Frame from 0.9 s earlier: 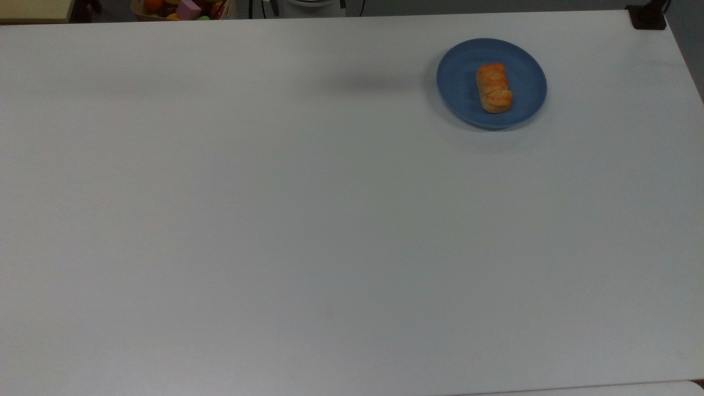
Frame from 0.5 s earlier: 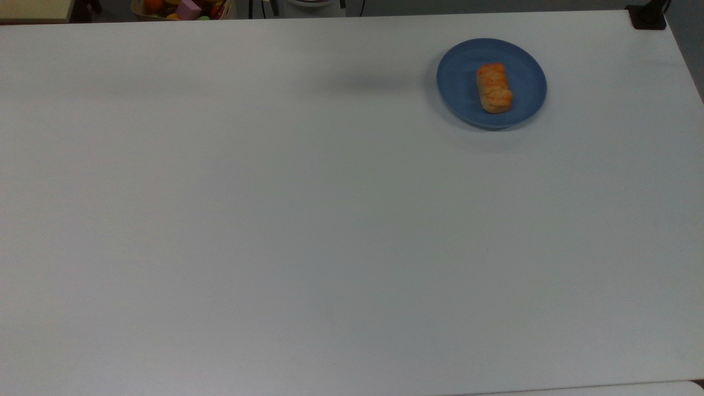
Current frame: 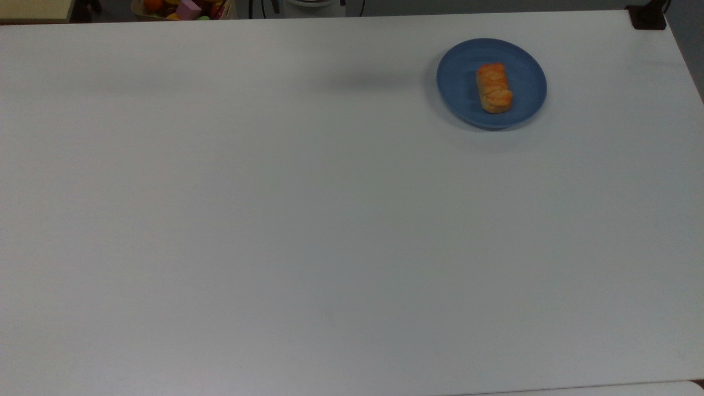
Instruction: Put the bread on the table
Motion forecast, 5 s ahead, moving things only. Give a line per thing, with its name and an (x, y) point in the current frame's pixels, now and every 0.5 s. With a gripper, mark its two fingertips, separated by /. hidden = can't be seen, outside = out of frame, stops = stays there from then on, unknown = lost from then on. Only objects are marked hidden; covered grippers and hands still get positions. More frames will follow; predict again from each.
golden bread roll: (495, 88) (495, 88) (495, 88) (495, 88) (495, 88) (495, 88) (495, 88) (495, 88) (495, 88) (494, 90) (481, 95)
gripper: (279, 8)/(339, 1) outside outside outside (474, 27)/(521, 18) (485, 56)/(530, 47) (478, 76)/(521, 69) (473, 92)/(512, 85) (483, 93)/(504, 89) (488, 93)/(498, 91) (476, 95)/(488, 93)

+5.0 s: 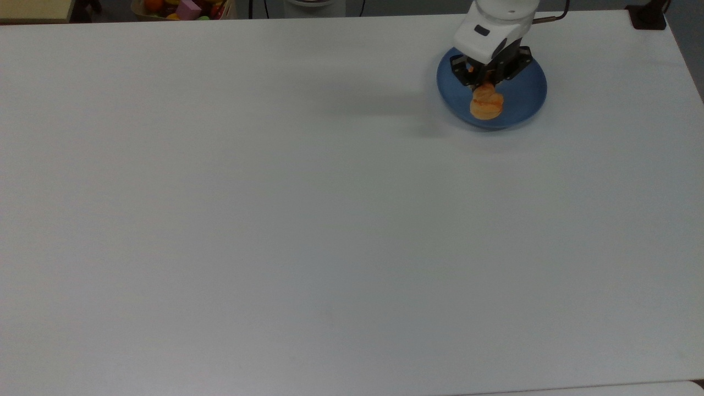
golden bread roll: (485, 93) (425, 123) (358, 169) (293, 208) (250, 242) (238, 259) stops
gripper: (478, 94)/(490, 92) (416, 121)/(431, 120) (353, 175)/(370, 173) (284, 204)/(301, 201) (236, 248)/(253, 247) (226, 266)/(249, 263) (214, 266)/(262, 261) (203, 248)/(260, 243) (198, 128)/(260, 132) (249, 19)/(310, 23) outside

